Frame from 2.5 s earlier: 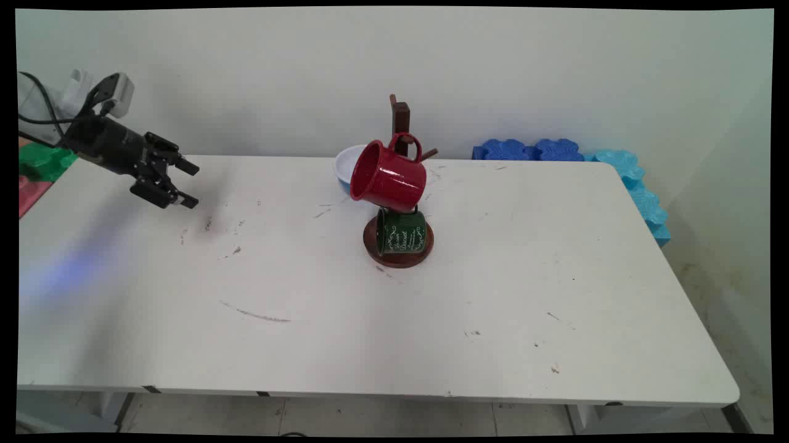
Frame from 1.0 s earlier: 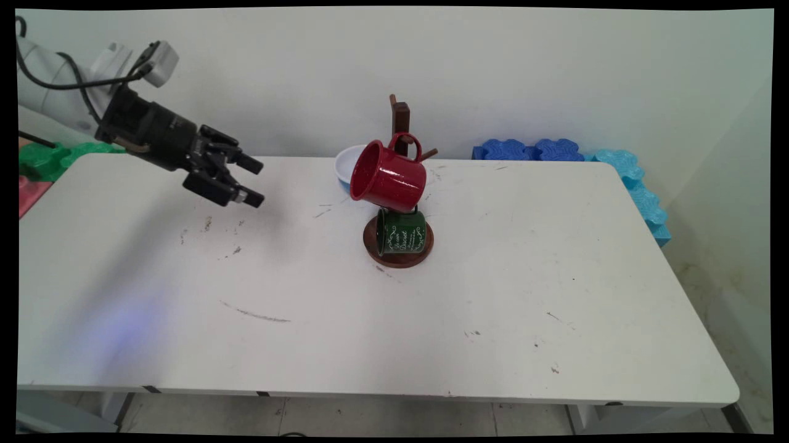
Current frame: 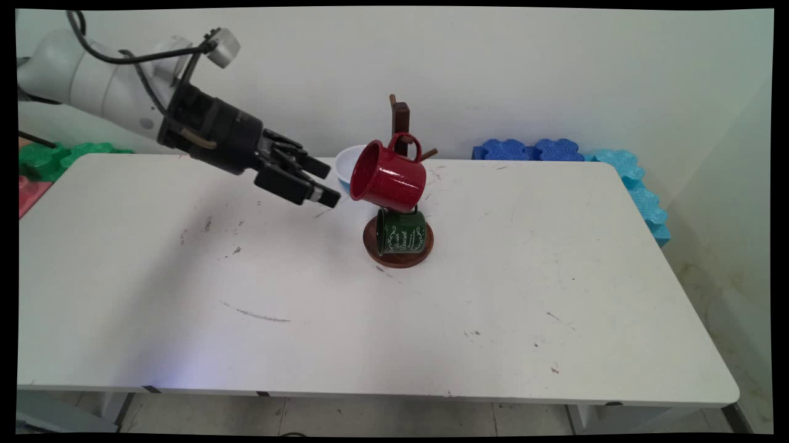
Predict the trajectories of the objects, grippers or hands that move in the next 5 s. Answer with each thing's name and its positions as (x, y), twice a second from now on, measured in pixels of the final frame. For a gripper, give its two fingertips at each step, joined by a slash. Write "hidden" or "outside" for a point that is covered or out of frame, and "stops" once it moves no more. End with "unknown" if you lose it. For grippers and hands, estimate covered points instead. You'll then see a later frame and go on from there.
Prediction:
red mug: (388, 174) (388, 174) (388, 174) (388, 174) (389, 175) (390, 177) (393, 176) (397, 174) (399, 170) (403, 170) (411, 173)
black robot gripper: (338, 201)/(328, 172) (367, 203)/(358, 176) (391, 206)/(383, 180) (406, 209)/(397, 182) (415, 210)/(406, 186) (418, 206)/(410, 190) (418, 201)/(412, 191) (418, 197)/(414, 191) (419, 194)/(415, 188) (422, 195)/(418, 189) (427, 201)/(424, 195)

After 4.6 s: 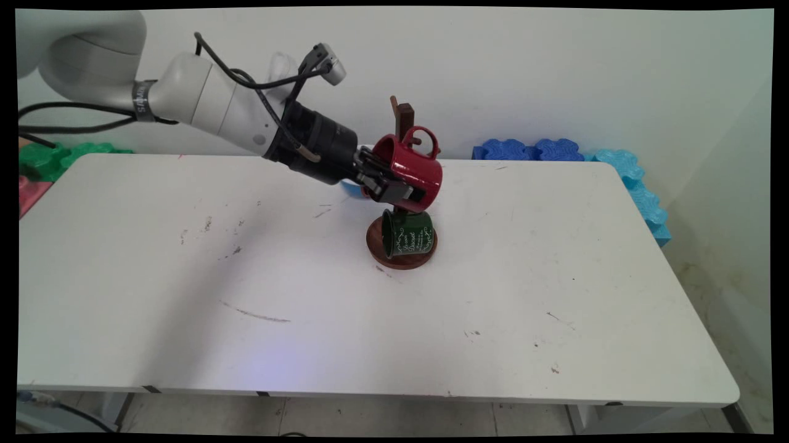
red mug: (404, 170) (411, 174) (396, 176) (363, 177) (334, 177) (309, 177) (283, 177) (276, 181) (287, 190) (291, 202) (293, 210)
black robot gripper: (423, 196)/(419, 190) (428, 203)/(424, 196) (410, 207)/(407, 199) (376, 207)/(373, 199) (345, 207)/(342, 199) (319, 206)/(317, 199) (292, 206)/(291, 198) (283, 209)/(282, 202) (291, 218)/(289, 211) (291, 228)/(290, 222) (290, 235)/(290, 229)

